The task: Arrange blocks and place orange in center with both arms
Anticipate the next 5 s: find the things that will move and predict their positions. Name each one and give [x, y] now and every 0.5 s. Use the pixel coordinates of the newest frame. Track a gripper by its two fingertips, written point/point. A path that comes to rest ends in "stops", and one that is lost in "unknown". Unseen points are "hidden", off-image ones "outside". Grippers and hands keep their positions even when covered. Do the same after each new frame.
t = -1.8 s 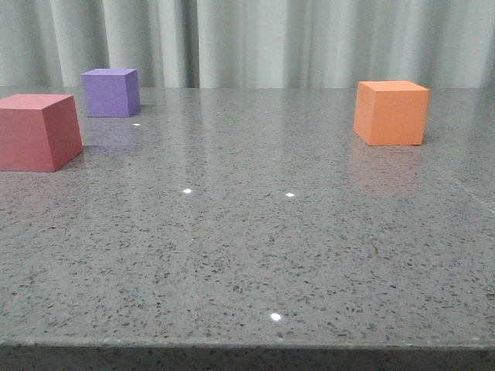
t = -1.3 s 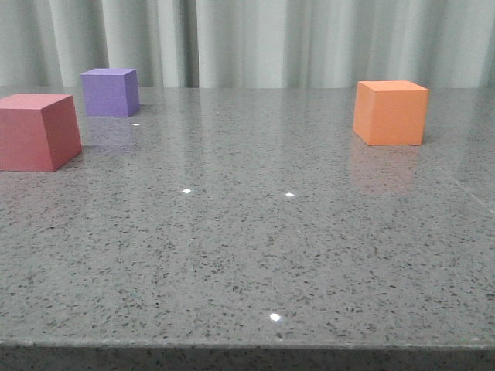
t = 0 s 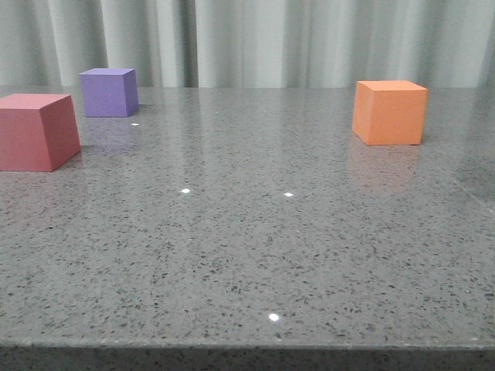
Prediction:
orange block: [390, 112] [391, 112] [391, 111] [391, 108] [314, 65] [214, 78] [184, 102] [183, 107] stops
robot's right gripper: outside [401, 25]/[455, 31] [373, 81]/[420, 84] [372, 96]/[411, 98] [288, 41]/[329, 46] [183, 62]/[225, 65] [168, 91]/[209, 94] [166, 96]/[209, 99] [161, 69]/[212, 73] outside outside

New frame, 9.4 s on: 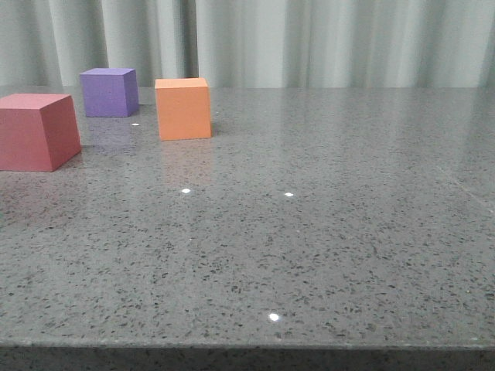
orange block: [183, 108] [183, 108] [183, 108] [183, 108] [183, 108] [181, 109] [180, 109] [145, 35] [72, 35] [65, 66] [76, 98]
robot's left gripper: outside outside [131, 8]/outside [144, 16]/outside [153, 44]/[209, 33] [156, 85]/[210, 77] [166, 96]/[202, 92] [144, 12]/[181, 10] [41, 23]/[76, 20] [52, 55]/[85, 52] [63, 91]/[95, 89]

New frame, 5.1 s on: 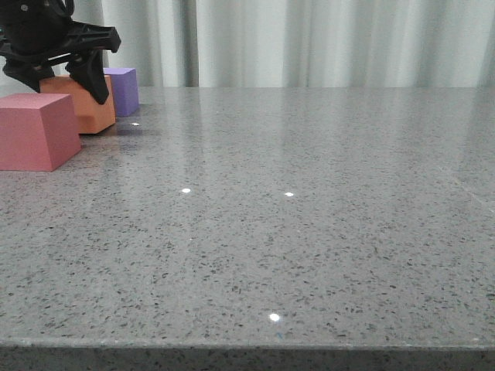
robot's left gripper: [63, 92]/[95, 89] [61, 93]/[97, 90] [47, 66]/[99, 60] outside outside outside outside outside outside outside outside

